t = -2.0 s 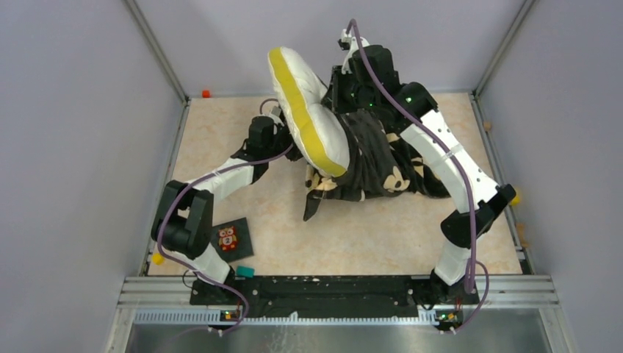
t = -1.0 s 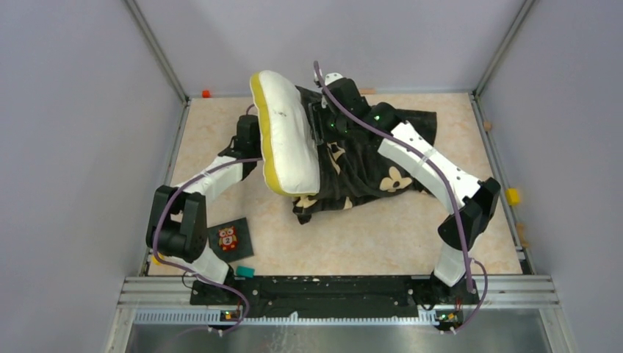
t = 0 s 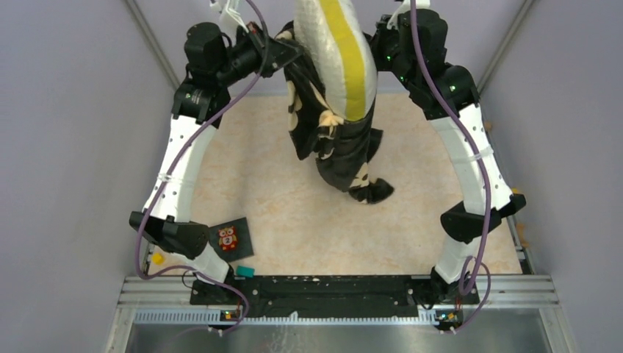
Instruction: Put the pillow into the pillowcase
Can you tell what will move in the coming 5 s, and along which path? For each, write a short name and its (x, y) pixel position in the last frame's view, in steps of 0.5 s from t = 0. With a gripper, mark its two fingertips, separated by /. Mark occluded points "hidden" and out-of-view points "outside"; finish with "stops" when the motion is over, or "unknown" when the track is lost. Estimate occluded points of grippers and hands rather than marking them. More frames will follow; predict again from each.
white pillow with yellow band: (338, 86) (353, 86) (382, 87) (384, 81) (383, 79) (349, 88) (314, 93) (308, 93) (308, 92) (308, 81) (310, 72)
black flower-patterned pillowcase: (337, 118) (355, 119) (377, 121) (359, 118) (356, 113) (336, 123) (313, 135) (310, 137) (309, 137) (307, 129) (308, 125)
robot's left gripper: (299, 49)/(299, 49) (311, 42)/(311, 42) (347, 40)/(347, 40) (321, 9)/(321, 9) (309, 2)/(309, 2) (284, 12)/(284, 12) (285, 32)/(285, 32) (278, 32)/(278, 32) (278, 32)/(278, 32) (275, 19)/(275, 19) (285, 4)/(285, 4)
robot's right gripper: (366, 46)/(366, 46) (390, 21)/(390, 21) outside (405, 15)/(405, 15) (398, 19)/(398, 19) (363, 48)/(363, 48) (343, 71)/(353, 69) (311, 126)/(323, 111) (310, 123)/(310, 123) (326, 71)/(326, 71) (333, 14)/(333, 14)

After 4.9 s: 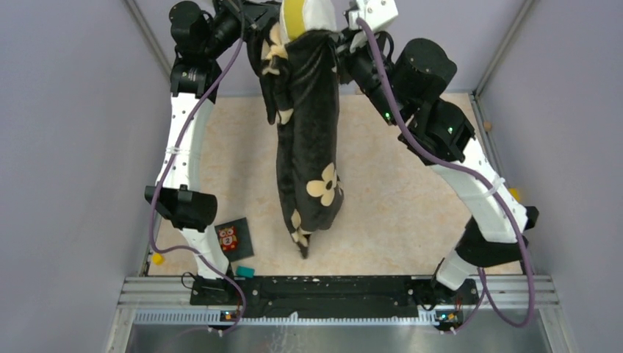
white pillow with yellow band: (308, 73) (315, 75) (309, 104) (305, 102) (306, 102) (305, 102) (305, 102) (306, 100) (301, 89) (312, 78) (362, 102)
black flower-patterned pillowcase: (306, 124) (311, 128) (301, 132) (300, 131) (301, 131) (301, 131) (301, 131) (301, 128) (302, 112) (315, 93) (362, 113)
robot's left gripper: (281, 7)/(281, 7) outside (282, 41)/(282, 41) (278, 38)/(278, 38) (278, 38)/(278, 38) (279, 38)/(279, 38) (279, 37)/(279, 37) (279, 37)/(279, 37) (276, 21)/(276, 21) (306, 10)/(306, 10) (297, 12)/(297, 12)
robot's right gripper: (328, 32)/(328, 32) (308, 55)/(308, 55) (312, 98)/(329, 81) (366, 52)/(377, 54) (342, 81)/(352, 84) (339, 81)/(350, 85) (340, 78)/(350, 81) (341, 82)/(343, 83) (357, 38)/(357, 38) (375, 8)/(375, 8) (361, 16)/(361, 16)

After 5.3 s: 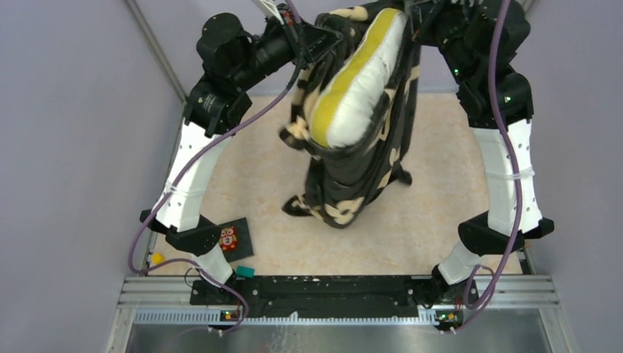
white pillow with yellow band: (355, 106) (334, 92) (320, 90) (306, 88) (303, 88) (302, 88) (301, 88) (305, 87) (316, 86) (352, 87) (373, 95)
black flower-patterned pillowcase: (353, 121) (331, 102) (321, 105) (311, 109) (309, 110) (308, 110) (308, 110) (312, 108) (316, 105) (347, 104) (373, 108)
robot's left gripper: (336, 30)/(336, 30) (301, 19)/(301, 19) (281, 24)/(281, 24) (278, 24)/(278, 24) (278, 25)/(278, 25) (279, 26)/(279, 26) (277, 26)/(277, 26) (275, 24)/(275, 24) (261, 1)/(261, 1) outside (333, 30)/(333, 30)
robot's right gripper: (410, 5)/(410, 5) (402, 9)/(402, 9) (340, 56)/(354, 56) (305, 99)/(320, 101) (313, 90)/(326, 94) (291, 87)/(306, 92) (290, 95)/(298, 97) (301, 55)/(301, 55) (343, 31)/(343, 31) (359, 13)/(359, 13) outside

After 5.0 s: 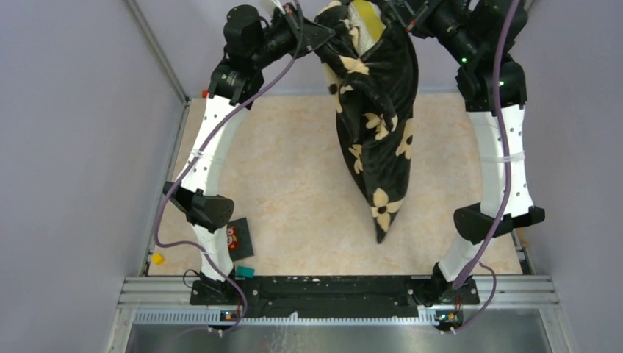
white pillow with yellow band: (375, 96) (317, 128) hidden hidden (362, 151) (364, 148) (364, 140) hidden hidden hidden hidden
black flower-patterned pillowcase: (375, 108) (330, 137) (383, 147) (377, 149) (371, 152) (368, 151) (366, 145) (368, 148) (363, 149) (355, 149) (351, 150)
robot's left gripper: (329, 29)/(329, 29) (268, 101)/(268, 101) (310, 146)/(310, 146) (242, 156)/(258, 145) (258, 155)/(272, 146) (260, 120)/(260, 120) (243, 115)/(262, 108) (257, 168)/(270, 163) (259, 176)/(259, 176) (236, 176)/(236, 176) (216, 182)/(235, 169)
robot's right gripper: outside (281, 91)/(281, 91) (300, 114)/(300, 114) (313, 158)/(313, 158) (335, 155)/(335, 155) (350, 145)/(350, 145) (308, 126)/(308, 126) (297, 149)/(297, 149) (300, 149)/(300, 149) (300, 146)/(300, 146) (283, 152)/(293, 150)

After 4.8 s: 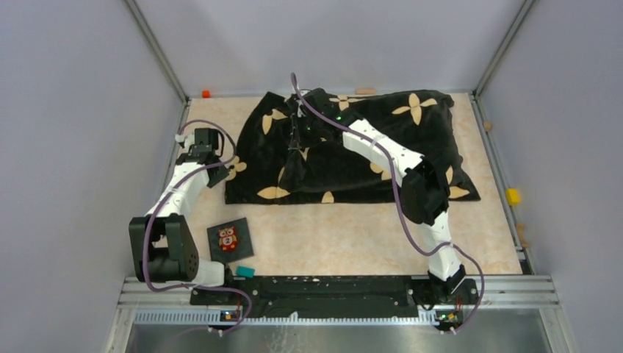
robot's left gripper: (215, 181)/(221, 177) (248, 144)/(270, 132) (281, 114)/(298, 104) (294, 102)/(295, 100) (274, 88)/(276, 86) (279, 94)/(297, 86) (304, 152)/(316, 147) (288, 139)/(309, 132) (284, 124)/(311, 125) (273, 130)/(301, 132) unknown
robot's right gripper: (291, 148)/(291, 147) (311, 144)/(323, 143) (341, 162)/(355, 161) (344, 169)/(358, 168) (346, 171)/(360, 170) (370, 141)/(386, 144) (371, 163)/(387, 166) (360, 131)/(382, 135) (364, 116)/(387, 119) (364, 117)/(387, 119) unknown

